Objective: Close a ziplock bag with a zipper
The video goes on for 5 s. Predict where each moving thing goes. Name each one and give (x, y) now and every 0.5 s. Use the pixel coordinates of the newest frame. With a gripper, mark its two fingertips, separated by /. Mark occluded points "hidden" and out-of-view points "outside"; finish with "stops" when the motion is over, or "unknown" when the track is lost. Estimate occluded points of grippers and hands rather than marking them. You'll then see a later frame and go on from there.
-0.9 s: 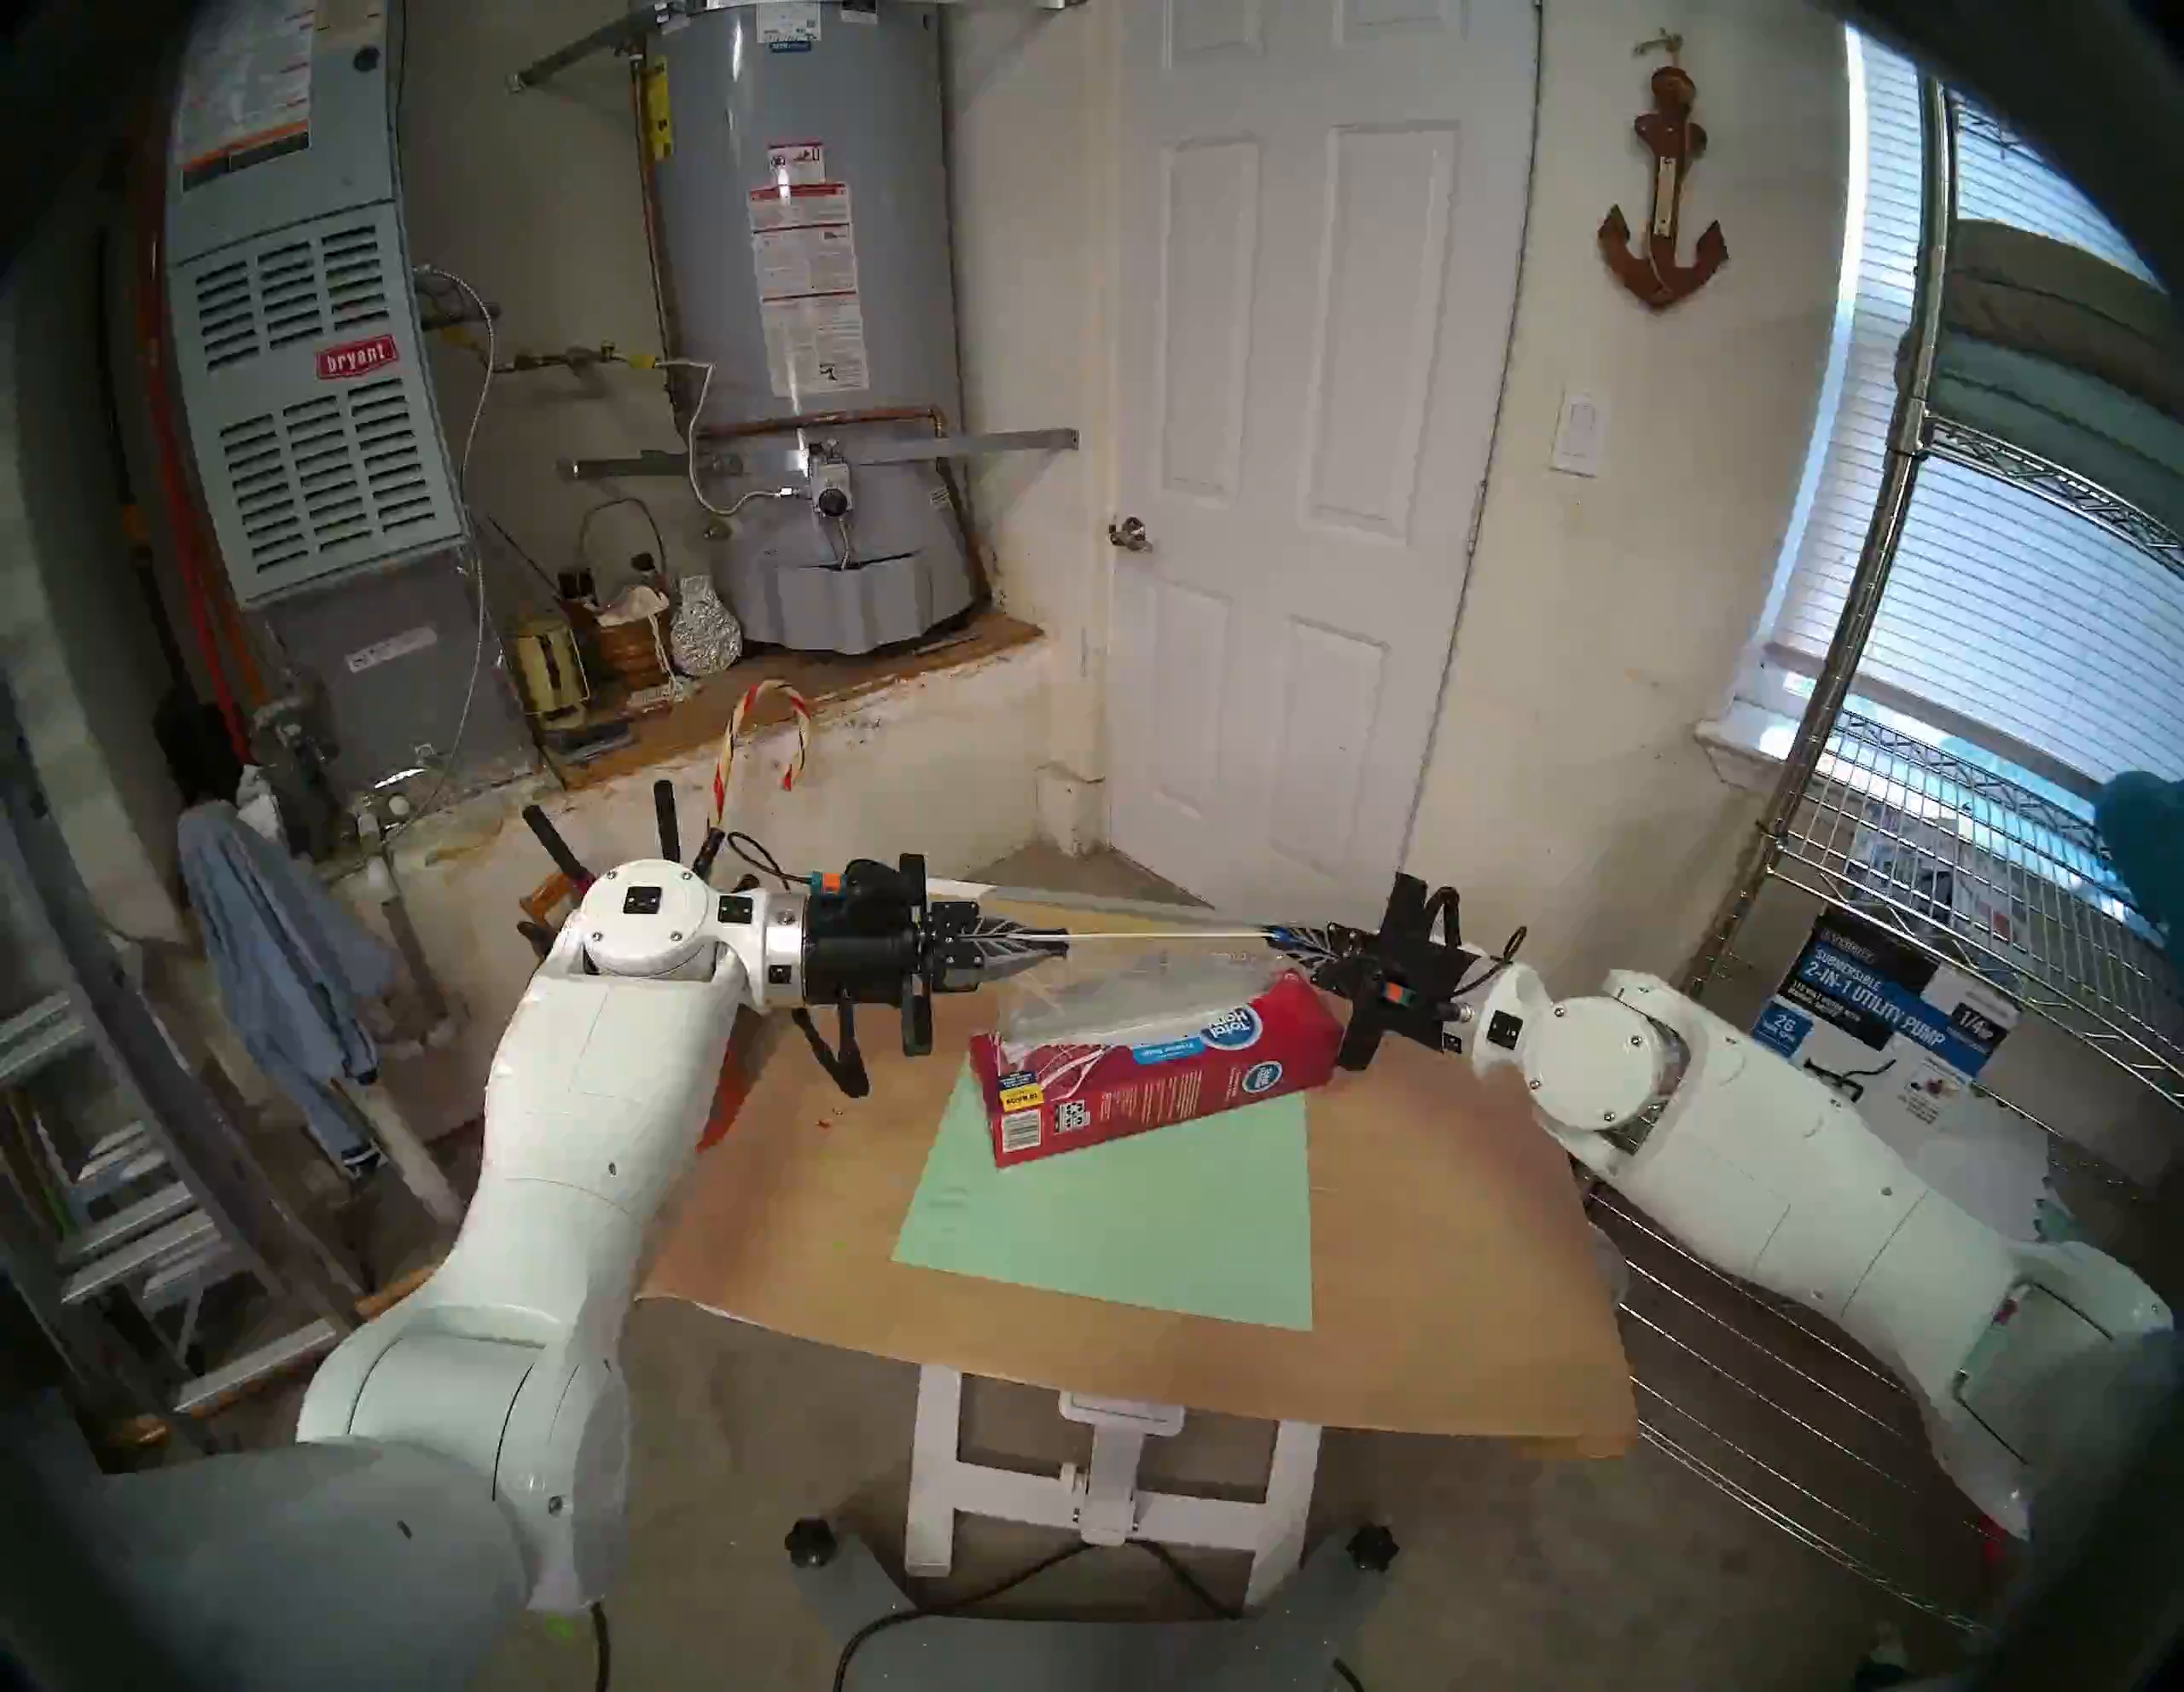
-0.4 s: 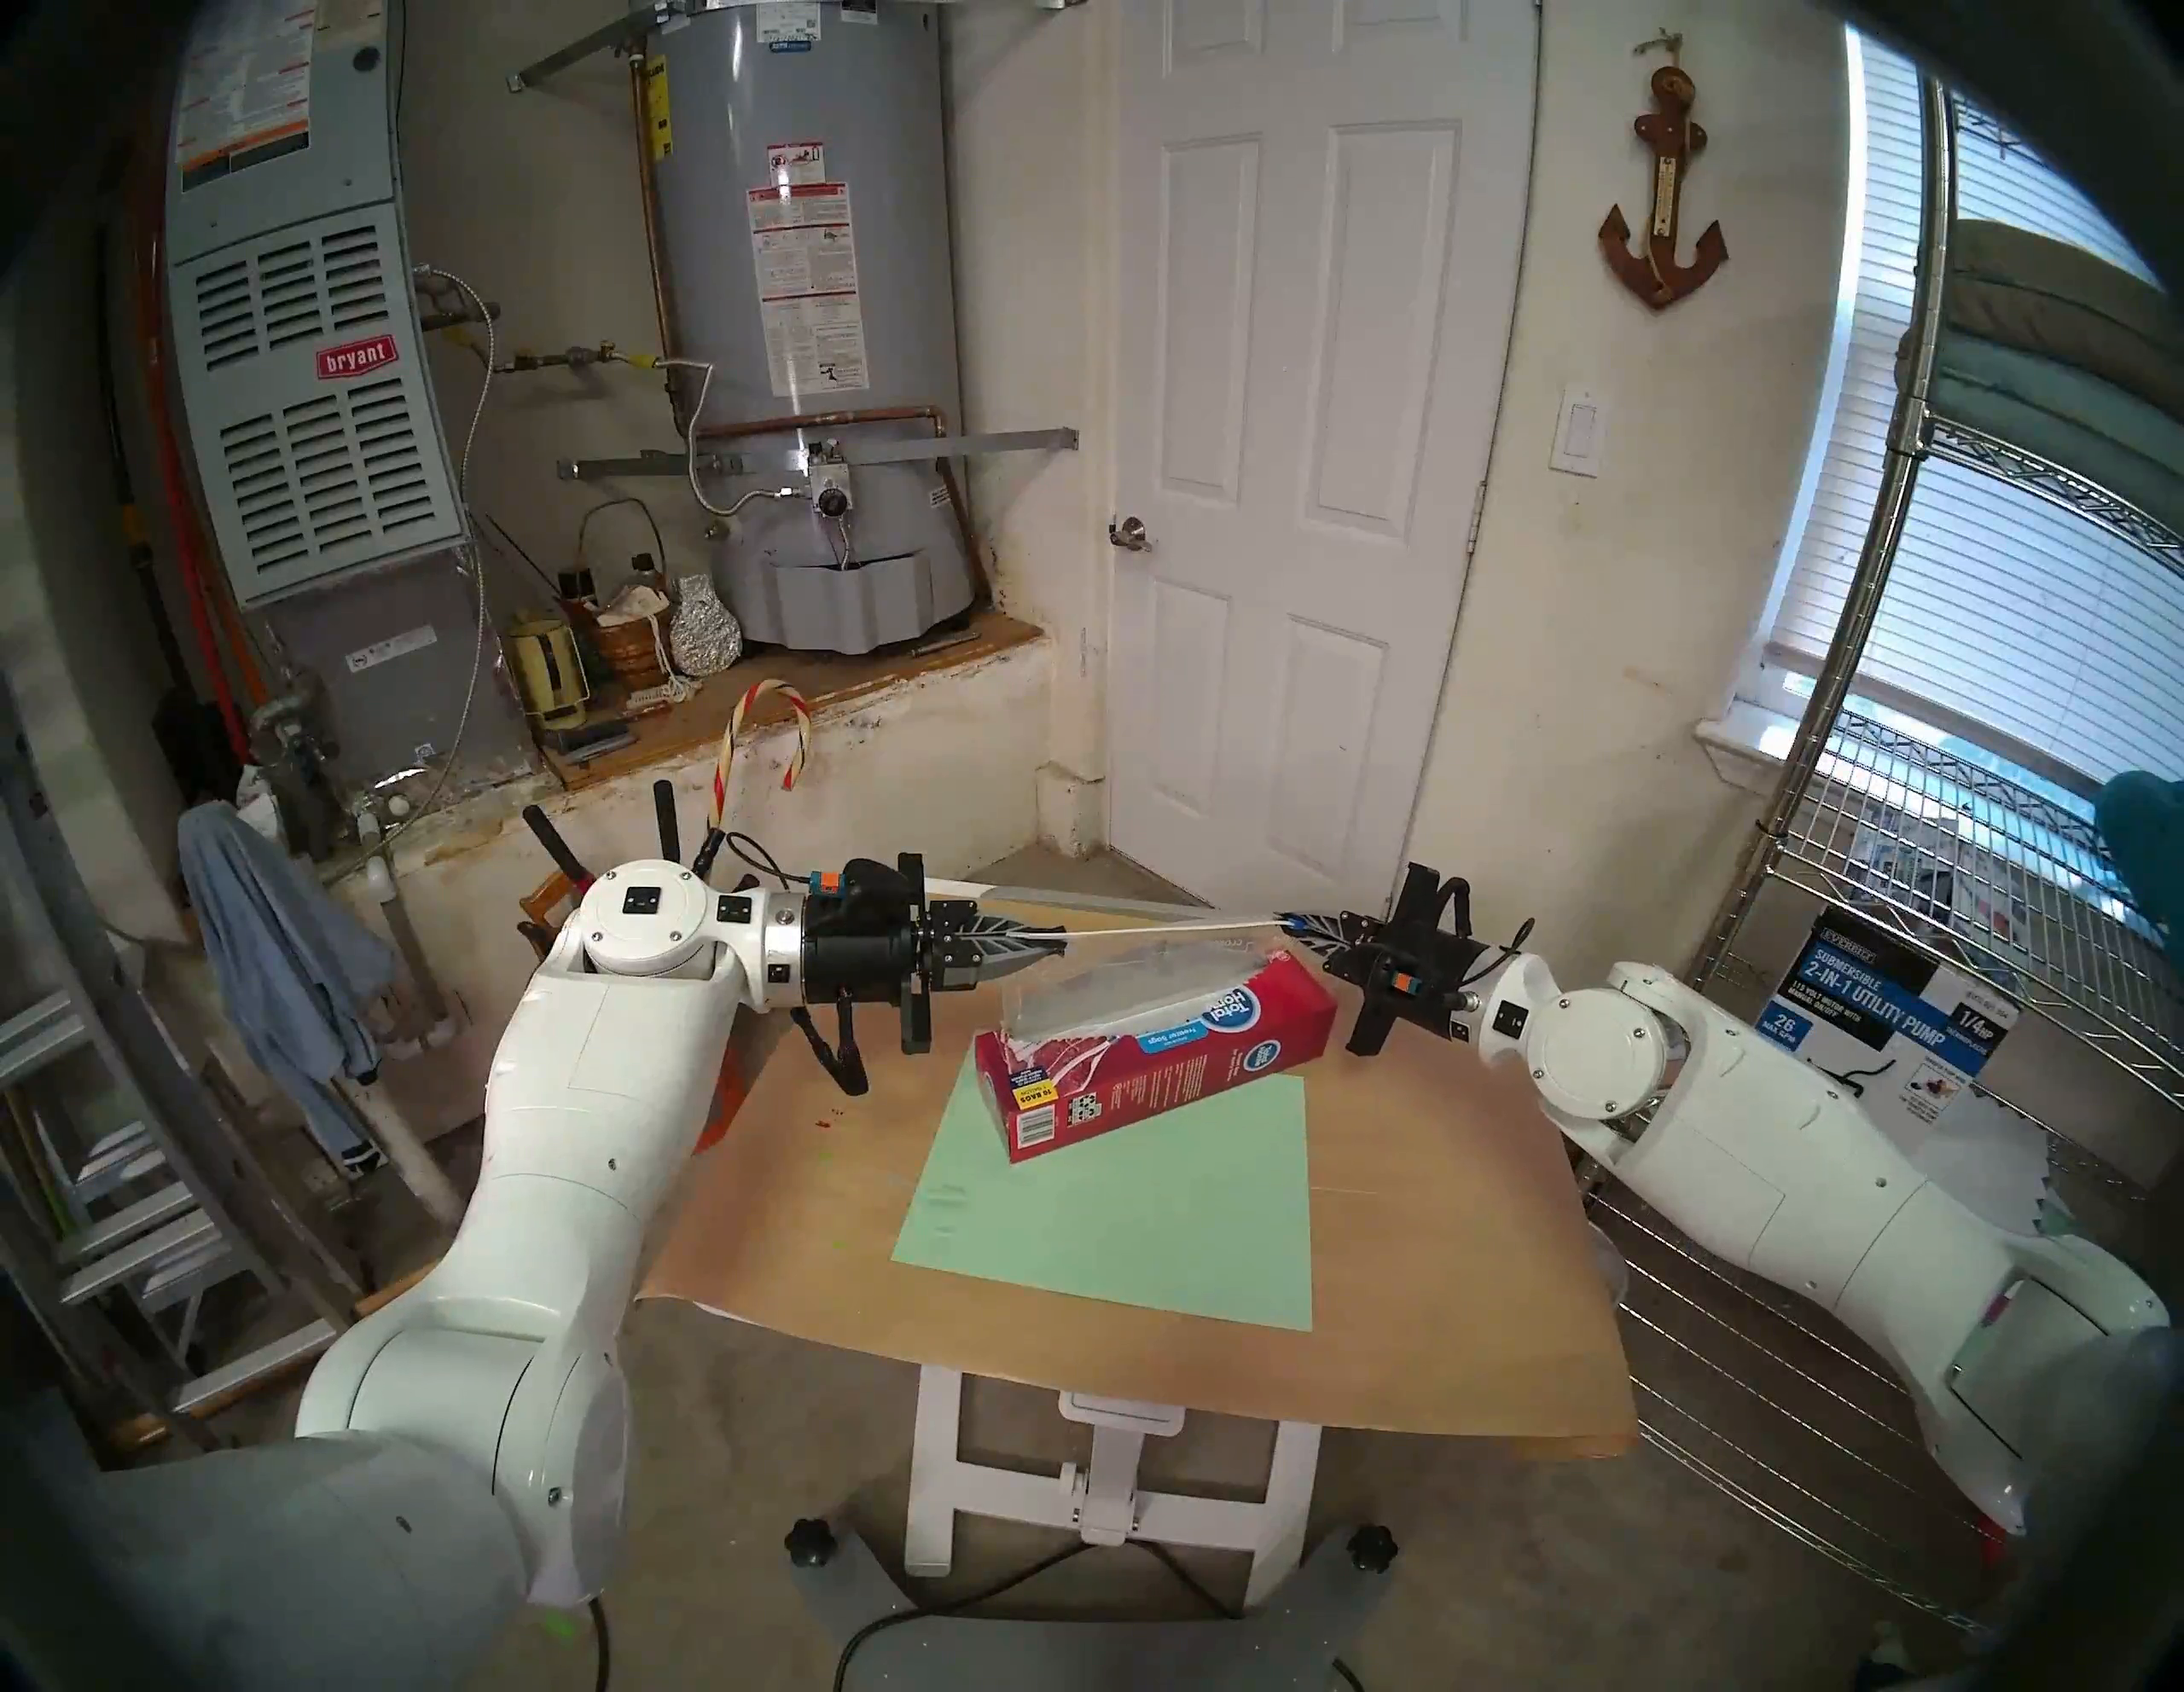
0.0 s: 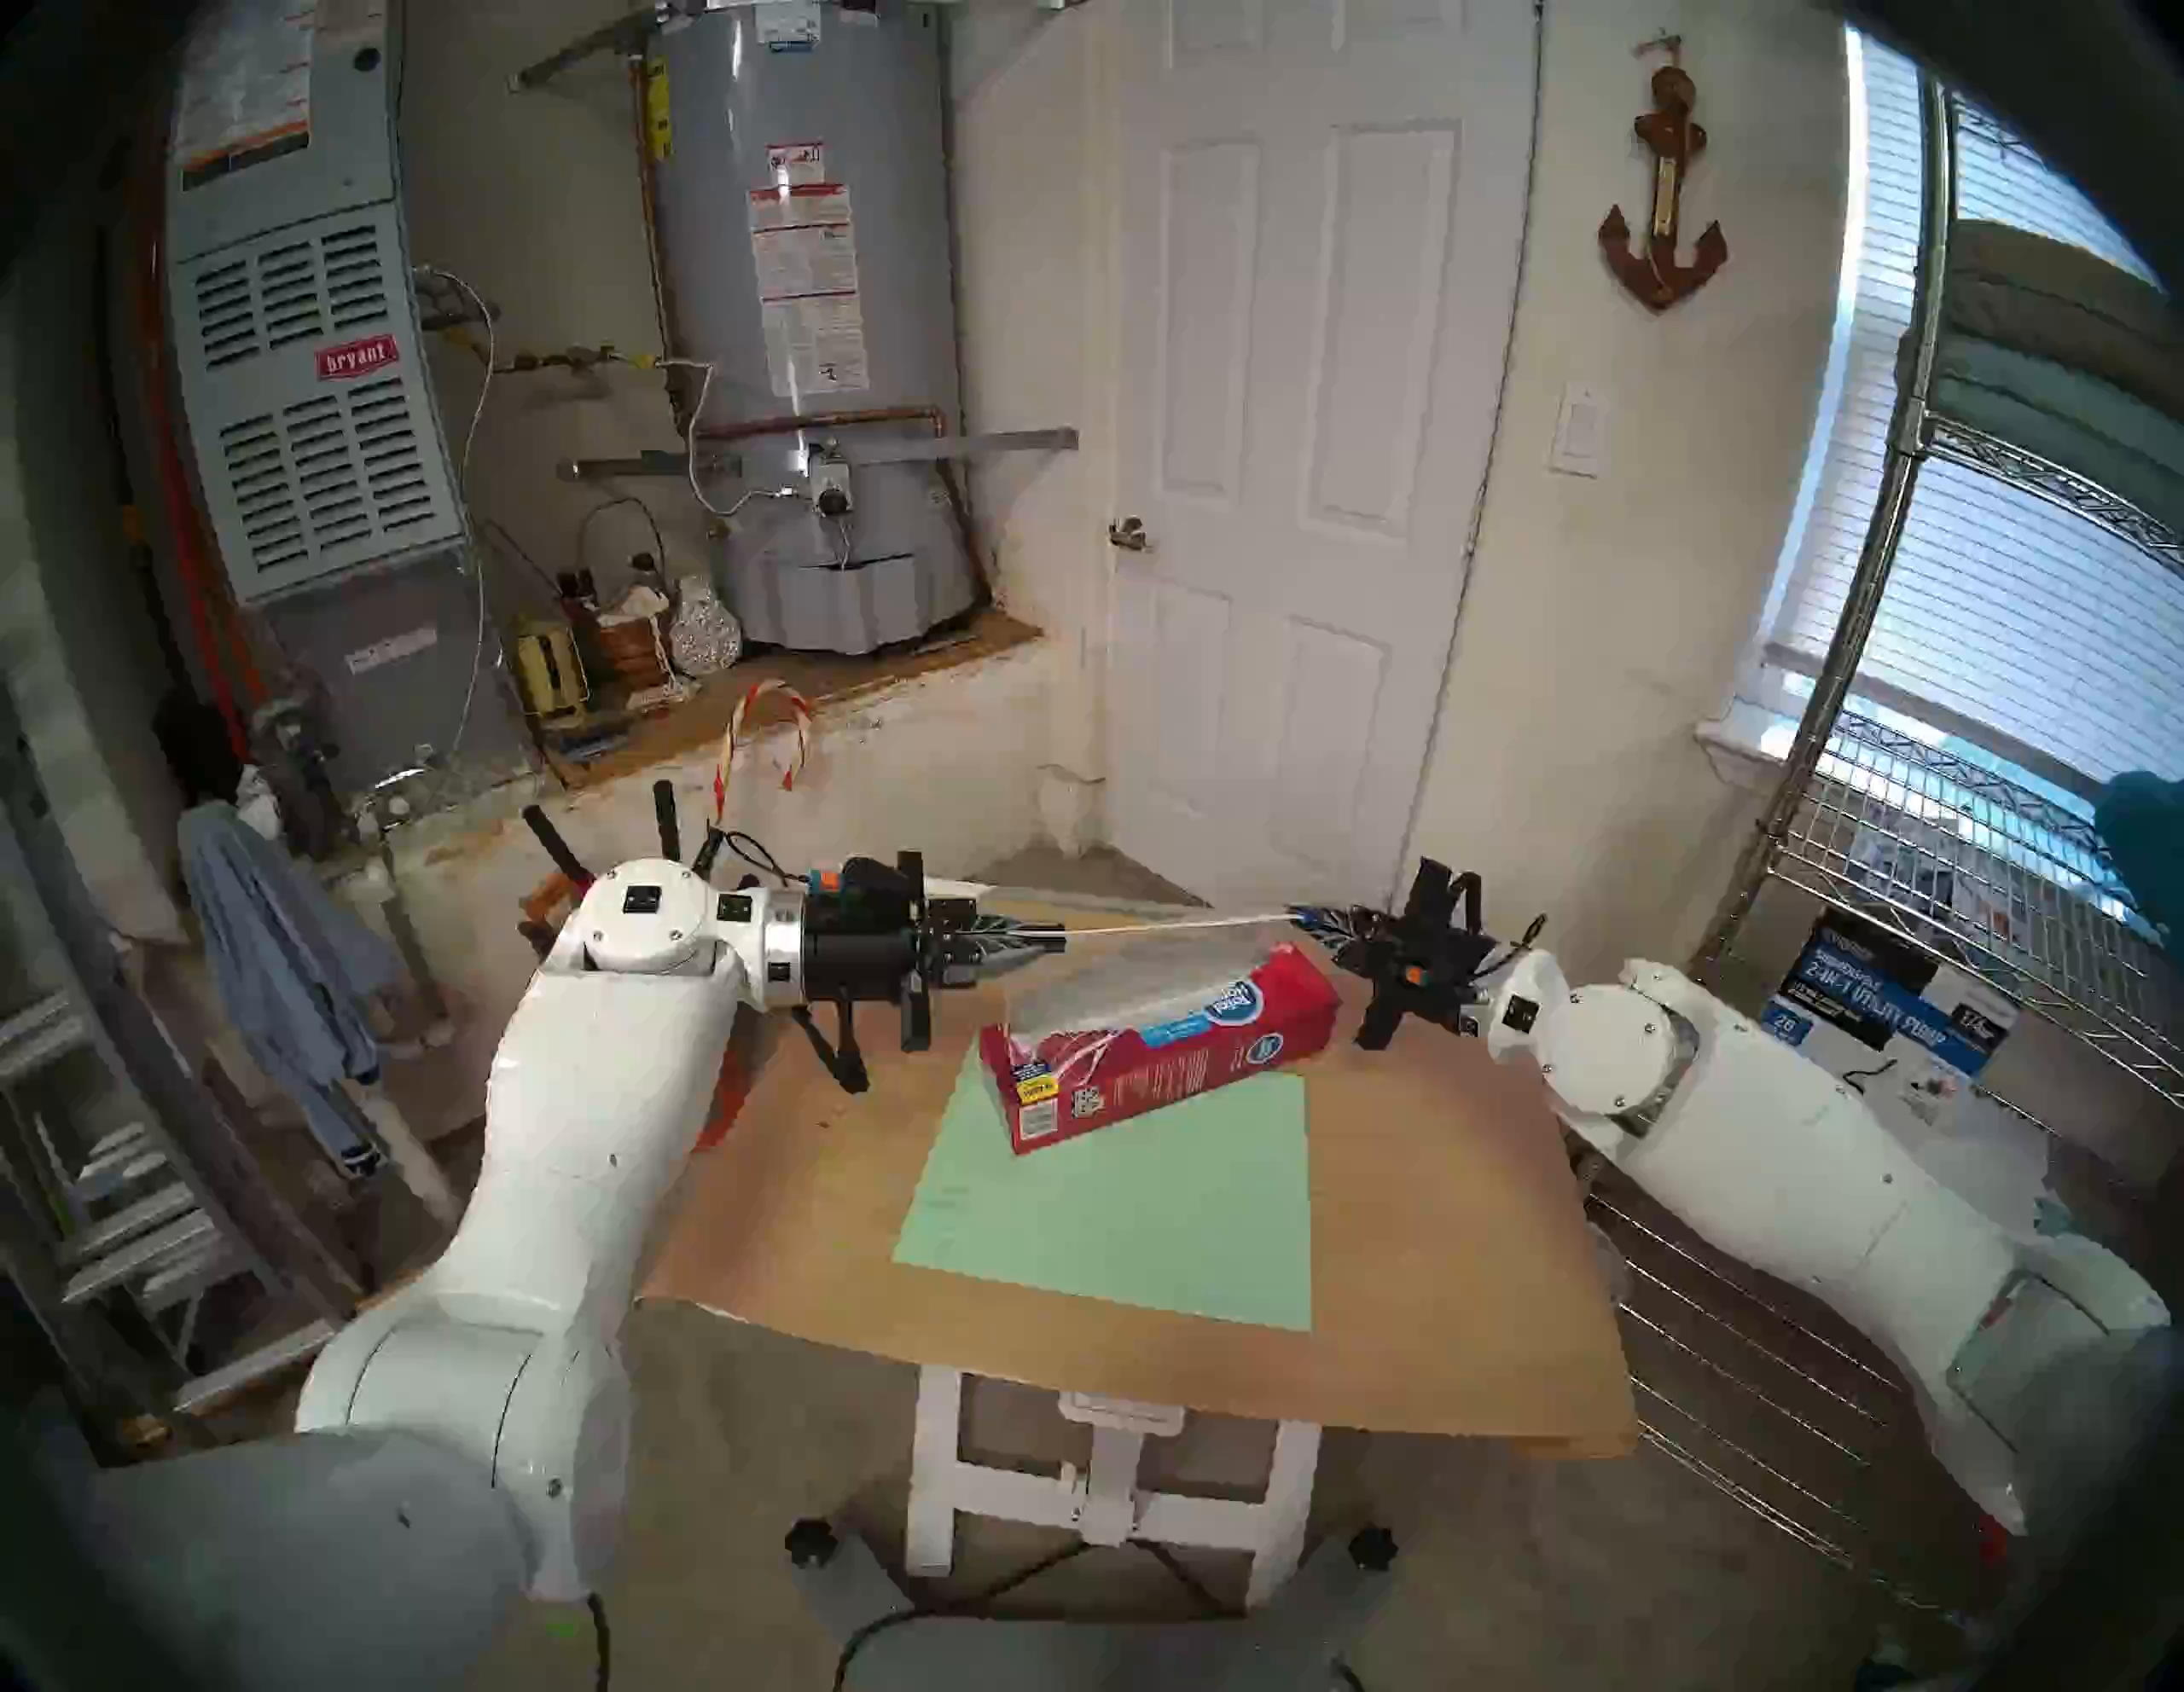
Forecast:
clear ziplock bag: (1157, 1017) (1164, 1017) (1184, 1006) (1213, 1009) (1218, 1026) (1210, 1030) stops
red cardboard box: (1157, 1047) (1164, 1047) (1184, 1034) (1213, 1036) (1218, 1056) (1210, 1061) stops
robot's left gripper: (1054, 937)/(1054, 940) (1056, 936)/(1056, 939) (1070, 928)/(1071, 931) (1094, 922)/(1094, 925) (1101, 916)/(1101, 919) (1079, 913)/(1079, 916) (1073, 915)/(1074, 918) (1033, 791)/(1053, 884) (1025, 682)/(1071, 756) (1007, 697)/(1067, 749) (998, 647)/(1072, 685)
robot's right gripper: (1298, 908)/(1297, 911) (1311, 911)/(1310, 914) (1331, 901)/(1330, 904) (1368, 912)/(1367, 915) (1404, 944)/(1402, 948) (1478, 881)/(1426, 968) (1585, 752)/(1497, 789) (1613, 775)/(1523, 764) (1604, 753)/(1515, 728) (1675, 692)/(1585, 654) (1754, 695)/(1665, 641)

